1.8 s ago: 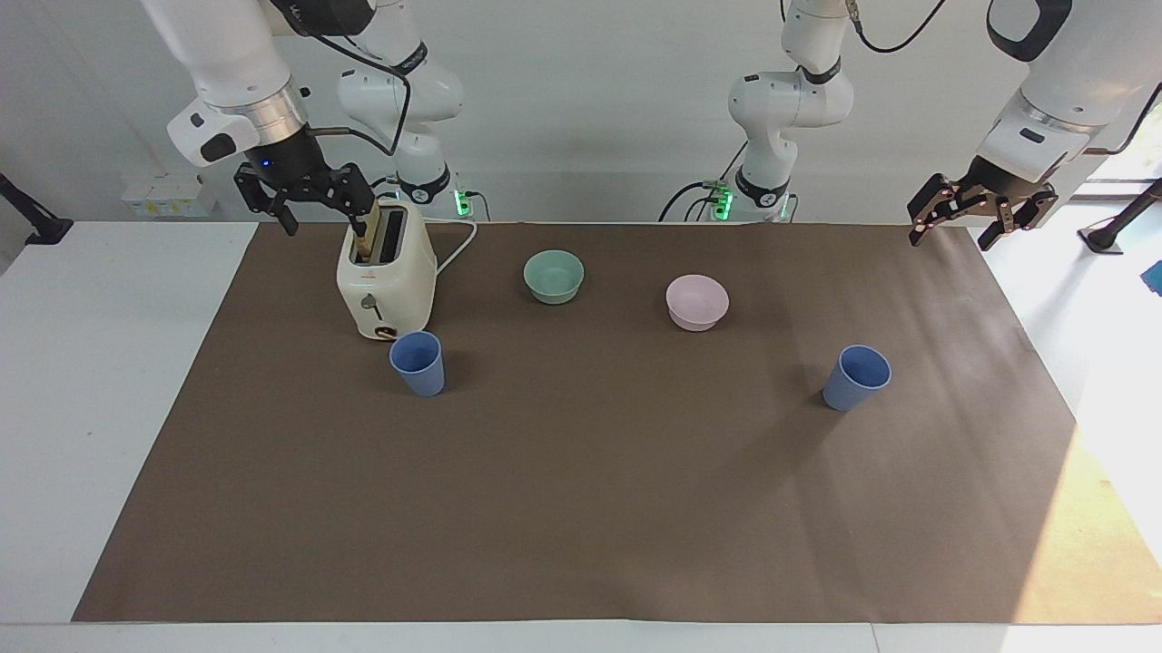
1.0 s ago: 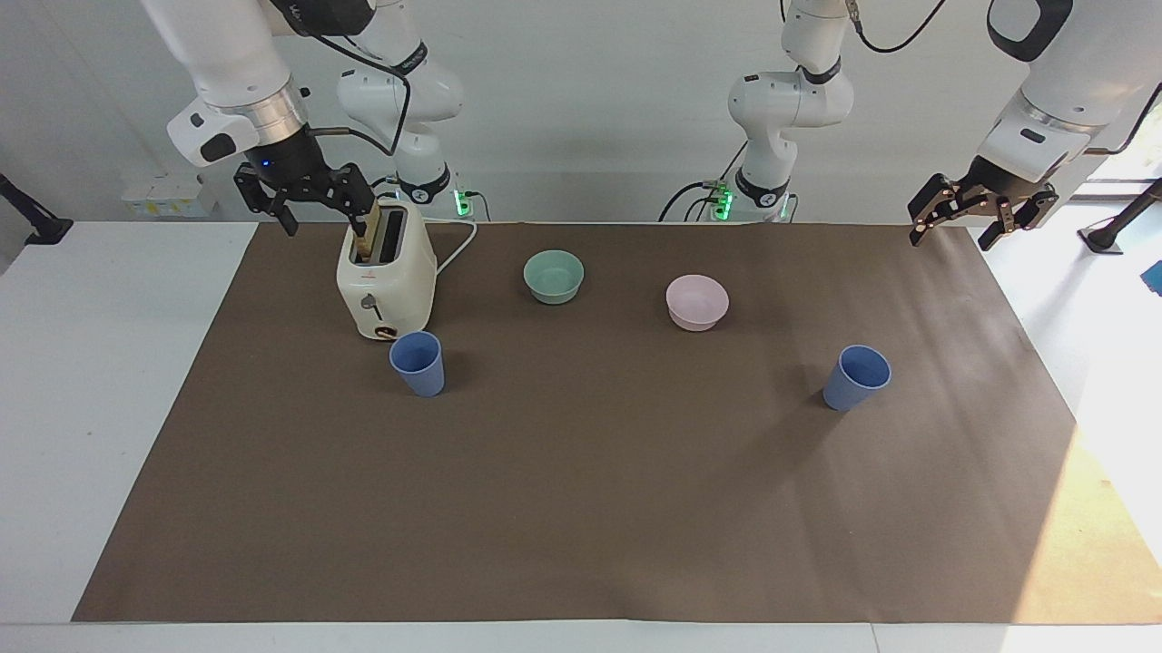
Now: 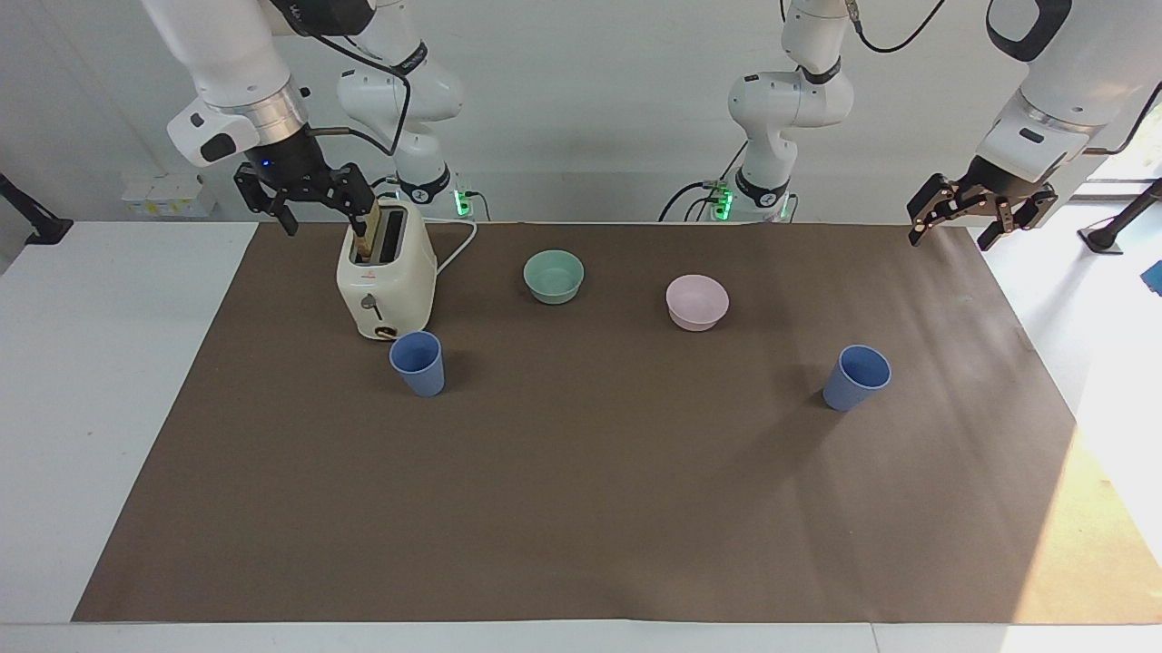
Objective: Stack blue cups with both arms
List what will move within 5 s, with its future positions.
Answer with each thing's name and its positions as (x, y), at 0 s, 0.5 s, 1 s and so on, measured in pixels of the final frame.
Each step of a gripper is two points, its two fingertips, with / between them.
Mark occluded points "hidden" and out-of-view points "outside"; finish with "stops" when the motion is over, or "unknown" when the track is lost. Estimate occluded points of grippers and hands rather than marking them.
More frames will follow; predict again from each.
blue cup: (855, 377) (855, 377) (855, 377) (855, 377) (855, 377) (850, 372) (784, 363) (681, 357) (623, 354) stops
robot's left gripper: (917, 241)/(982, 245) (916, 245)/(980, 249) (887, 304)/(947, 308) (877, 351)/(931, 353) (872, 383)/(906, 384) (874, 375)/(877, 375) (781, 368)/(783, 368) (664, 363)/(667, 363) (634, 357)/(652, 359) (693, 331)/(746, 334) (825, 297)/(886, 303)
robot's right gripper: (296, 231)/(360, 232) (296, 231)/(360, 232) (296, 231)/(360, 232) (296, 231)/(360, 232) (296, 231)/(360, 232) (296, 231)/(360, 232) (296, 231)/(360, 232) (296, 231)/(360, 232) (296, 231)/(360, 232) (300, 247)/(363, 248) (335, 327)/(390, 329)

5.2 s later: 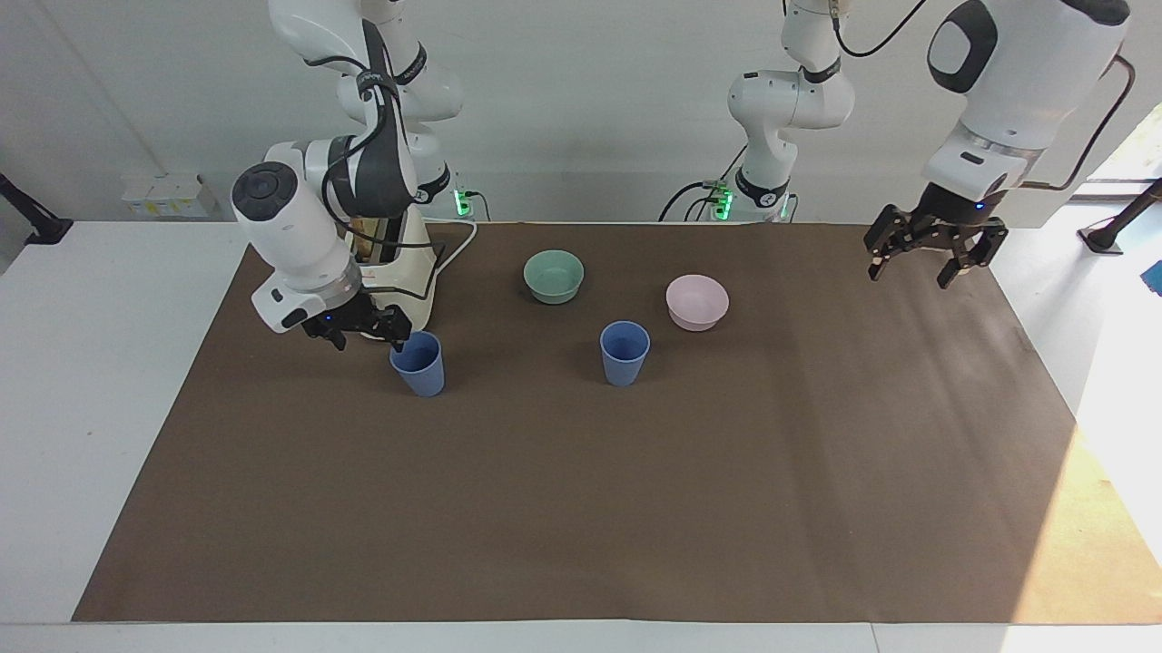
blue cup: (418, 363) (418, 363) (418, 363) (423, 358) (473, 333) (579, 306) (630, 315) (629, 326) (632, 323) (630, 324) (626, 341)
robot's left gripper: (876, 277)/(940, 284) (921, 259)/(987, 265) (917, 258)/(982, 265) (914, 254)/(980, 260) stops
robot's right gripper: (344, 346)/(398, 347) (355, 350)/(406, 352) (370, 358)/(406, 355) (402, 356)/(404, 355) (436, 325)/(439, 325) (564, 290)/(567, 290) (609, 308)/(612, 308) (603, 315)/(606, 315) (606, 311)/(609, 311) (603, 312)/(606, 312) (596, 313)/(626, 314)

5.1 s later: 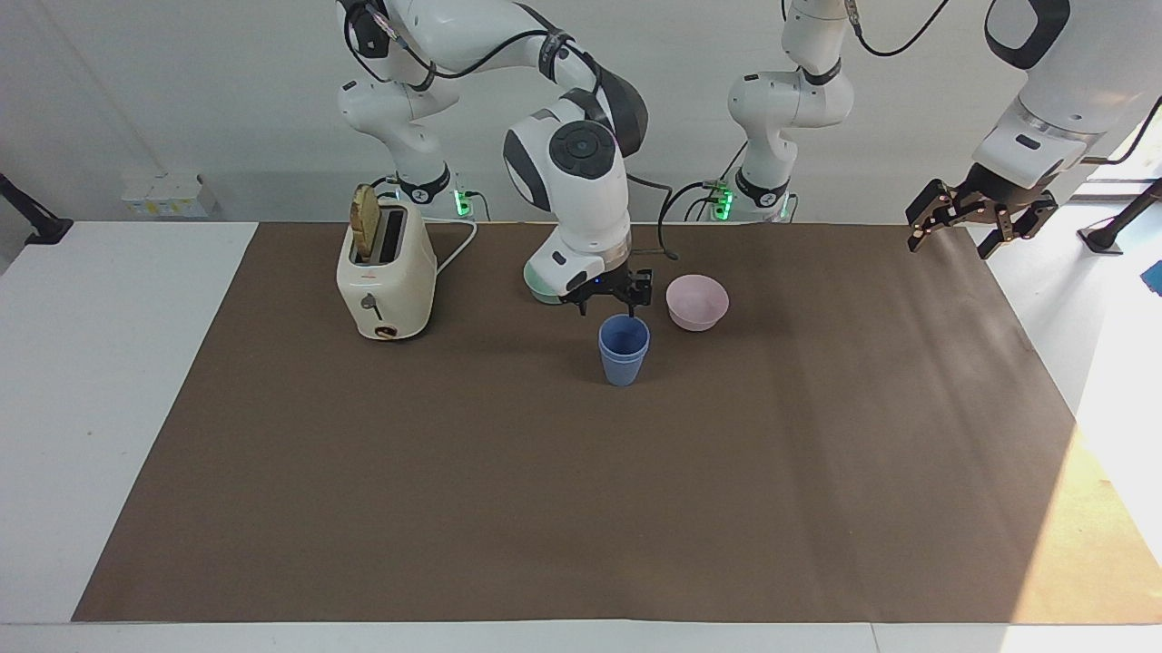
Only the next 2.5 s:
robot's right gripper: (586, 311)/(627, 313) (454, 280)/(517, 280) (312, 263)/(382, 262) (263, 252)/(333, 252) (275, 257)/(342, 256) (270, 261)/(337, 259)

